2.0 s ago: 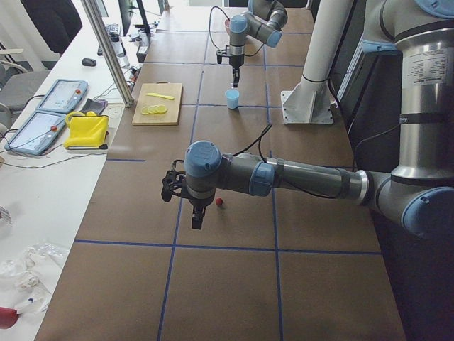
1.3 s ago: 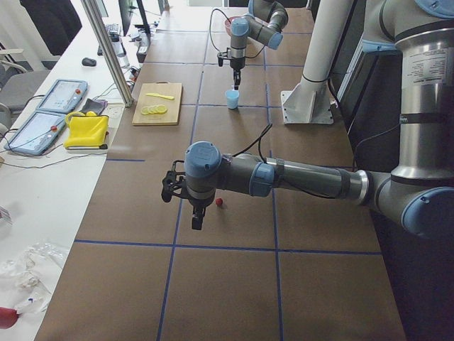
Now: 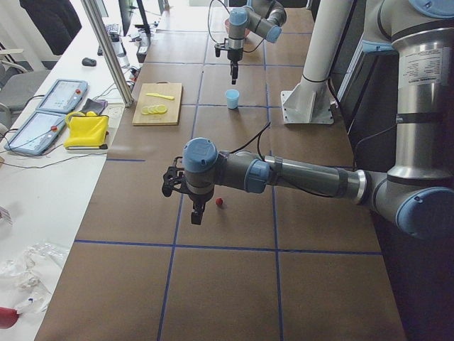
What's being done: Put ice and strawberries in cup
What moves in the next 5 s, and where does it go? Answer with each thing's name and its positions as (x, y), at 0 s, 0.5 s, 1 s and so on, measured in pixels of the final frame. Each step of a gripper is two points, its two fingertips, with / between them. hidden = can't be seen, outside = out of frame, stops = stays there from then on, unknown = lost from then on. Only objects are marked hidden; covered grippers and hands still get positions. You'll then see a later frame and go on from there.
small red strawberry: (219, 202) (219, 202) (219, 202) hidden hidden hidden (219, 202) (219, 202) (219, 201) (220, 181) (223, 146)
robot's left gripper: (199, 220)/(204, 195) (206, 206)/(209, 183) (216, 201)/(216, 181) (218, 203)/(218, 185) (218, 203)/(218, 186) (219, 207)/(219, 189) (220, 210)/(219, 192) (220, 209)/(219, 193) (219, 205)/(219, 196) (221, 196)/(220, 190) (220, 157)/(219, 151)
robot's right gripper: (233, 84)/(232, 75) (229, 75)/(228, 66) (221, 52)/(220, 44) (215, 28)/(213, 21) (214, 15)/(211, 9) (214, 13)/(211, 6) (214, 12)/(211, 5) (214, 12)/(211, 5) (214, 12)/(211, 5) (214, 11)/(211, 4) (215, 8)/(213, 1)

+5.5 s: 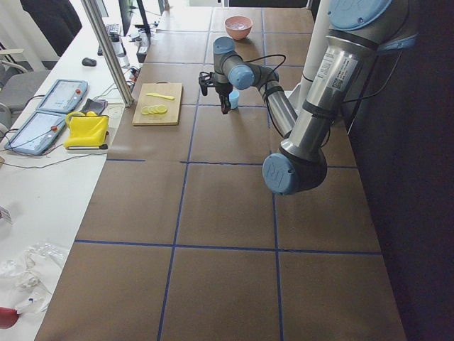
robot's left gripper: (224, 116)/(223, 111) (229, 96)/(228, 92) (234, 96)/(233, 92) (235, 93)/(234, 89) (235, 93)/(234, 88) (236, 94)/(233, 83) (226, 104)/(225, 92) (213, 119)/(215, 107) (198, 149)/(204, 134) (197, 185)/(204, 167) (201, 223)/(207, 200)

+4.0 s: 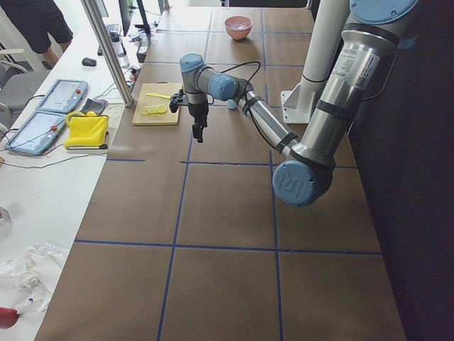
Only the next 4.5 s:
robot's left gripper: (200, 145)/(204, 131) (196, 182)/(204, 164) (201, 220)/(207, 197) (201, 244)/(205, 220) (198, 248)/(201, 223) (196, 249)/(200, 223) (198, 251)/(202, 225) (198, 255)/(203, 229) (197, 259)/(201, 233) (197, 261)/(201, 235)

